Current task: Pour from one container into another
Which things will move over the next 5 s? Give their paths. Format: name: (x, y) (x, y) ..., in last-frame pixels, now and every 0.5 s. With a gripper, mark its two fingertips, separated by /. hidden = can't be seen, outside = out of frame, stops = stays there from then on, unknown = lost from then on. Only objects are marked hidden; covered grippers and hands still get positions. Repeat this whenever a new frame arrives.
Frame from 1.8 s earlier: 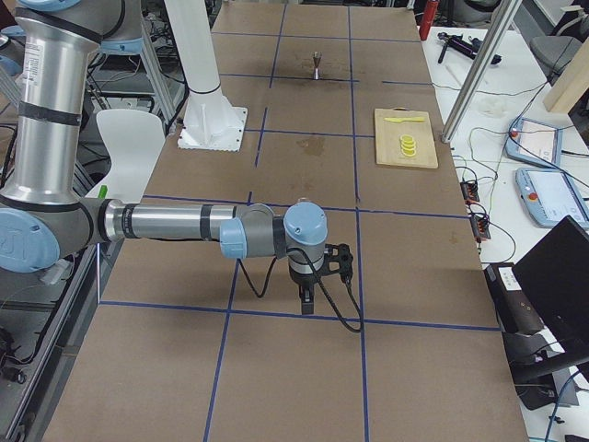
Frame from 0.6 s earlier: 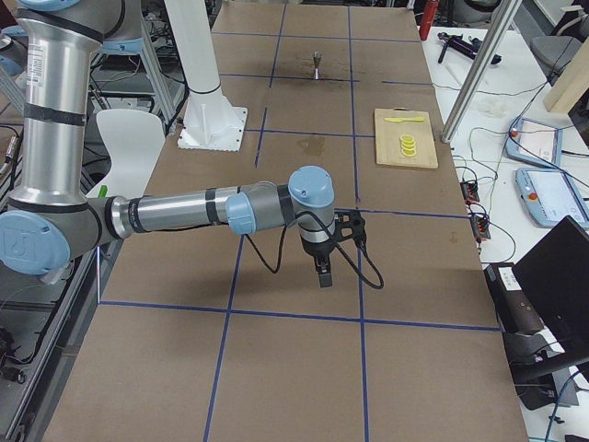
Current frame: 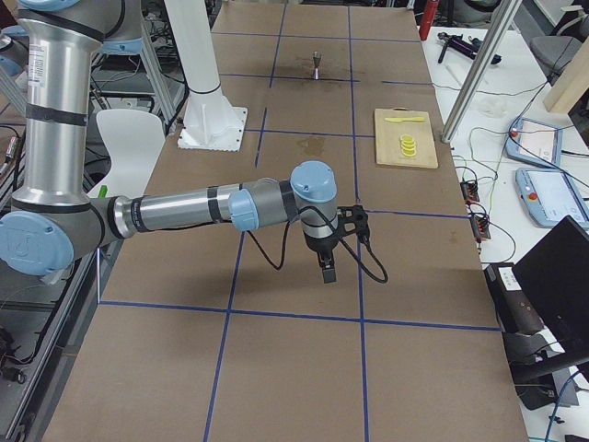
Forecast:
robot's left gripper: outside/(334, 3) outside/(336, 3) outside/(337, 0) (347, 9)/(338, 14) (337, 29)/(329, 33) (327, 48)/(321, 54) (323, 51)/(319, 58) (319, 56)/(315, 63) (317, 62)/(314, 70) (317, 67)/(314, 75) (318, 70)/(317, 74)

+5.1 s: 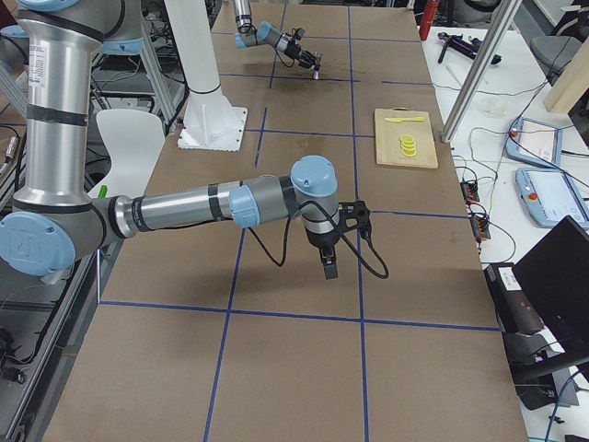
steel jigger: (317, 66) (317, 66) (317, 64) (317, 61) (316, 60) (314, 60) (315, 65) (320, 77) (325, 89) (329, 98) (329, 98)
robot's left gripper: (319, 70)/(317, 74) (320, 69)/(318, 72) (320, 69)/(319, 70) (320, 65)/(319, 66) (314, 65)/(312, 66) (313, 68)/(309, 69) (320, 74)/(316, 75) (329, 92)/(325, 92) (331, 103)/(326, 104) (330, 108)/(325, 109) (330, 108)/(325, 109)
robot's right gripper: (326, 245)/(332, 275) (326, 245)/(332, 275) (326, 246)/(332, 275) (326, 245)/(332, 275) (326, 246)/(332, 276) (327, 246)/(331, 276) (328, 246)/(331, 276) (329, 245)/(332, 276) (334, 241)/(336, 272) (341, 232)/(341, 262) (351, 203)/(348, 230)

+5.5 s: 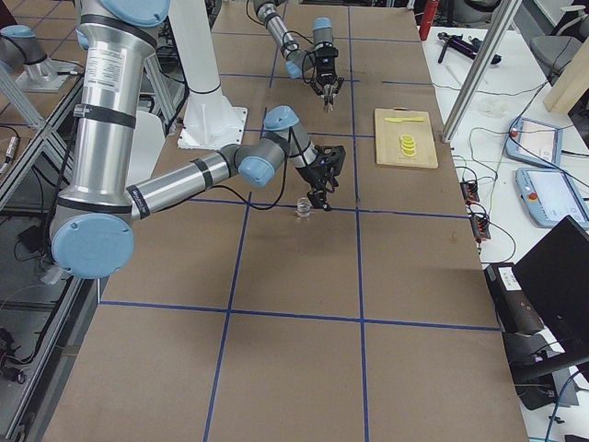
robot's right gripper: (336, 188)/(330, 210) (324, 184)/(316, 204) (319, 188)/(312, 208) (314, 192)/(309, 211) (315, 196)/(309, 215) (312, 201)/(307, 219) stops

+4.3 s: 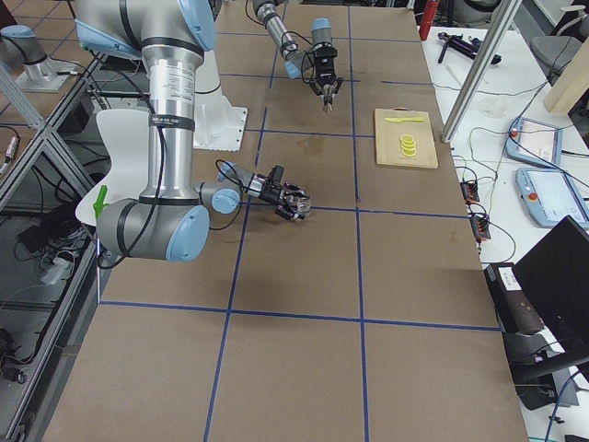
small clear glass cup: (304, 207) (304, 207) (304, 207) (304, 206) (305, 200) (307, 182) (317, 168) (322, 147) (325, 124) (329, 102) (330, 94)
robot's right gripper: (309, 200)/(306, 218) (309, 202)/(305, 218) (310, 207)/(308, 217) (310, 207)/(308, 217) (311, 200)/(309, 209) (313, 181)/(312, 190) (323, 168)/(324, 176) (332, 137)/(334, 143) (334, 112)/(337, 117) (335, 100)/(338, 103) (334, 99)/(337, 101)

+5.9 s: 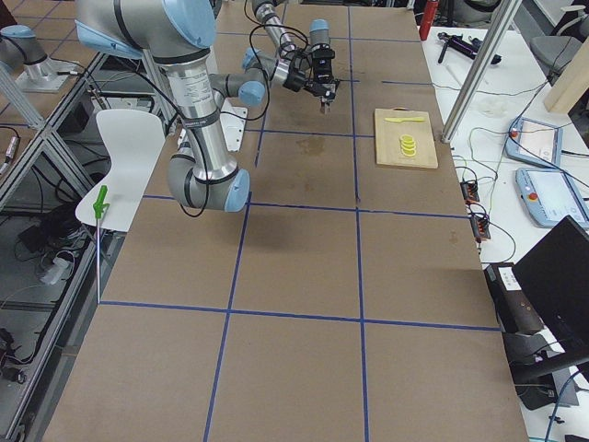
small clear glass cup: (329, 91) (329, 90) (329, 88) (330, 87) (331, 85) (331, 84) stops
robot's right gripper: (332, 97)/(335, 97) (331, 97)/(335, 95) (332, 97)/(336, 93) (332, 97)/(337, 91) (332, 96)/(337, 90) (332, 94)/(337, 87) (333, 95)/(338, 87) (333, 95)/(338, 86) (333, 95)/(338, 86) (333, 89)/(338, 81) (333, 82)/(338, 78)

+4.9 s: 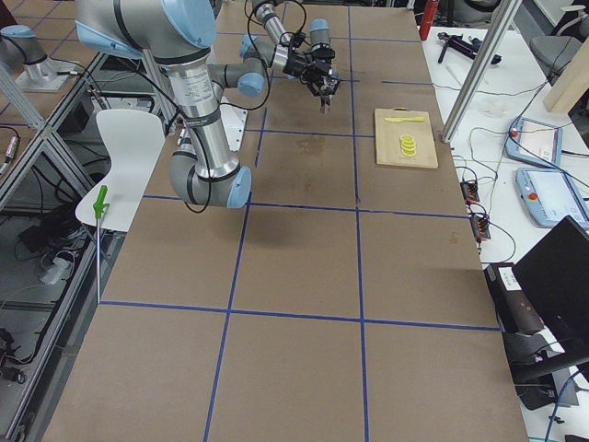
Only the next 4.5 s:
steel jigger: (325, 99) (325, 99) (325, 94) (327, 85) (328, 73) (322, 60) (317, 46) (314, 42) stops
robot's left gripper: (327, 109)/(322, 110) (327, 109)/(322, 109) (327, 104)/(322, 105) (329, 95)/(324, 95) (330, 82)/(326, 83) (329, 70)/(324, 70) (319, 57)/(315, 57) (317, 44)/(313, 45) (315, 44)/(311, 45) (311, 52)/(307, 53)
robot's right gripper: (333, 83)/(338, 78) (333, 82)/(338, 81) (336, 86)/(341, 87) (338, 87)/(342, 89) (341, 89)/(345, 92) stops

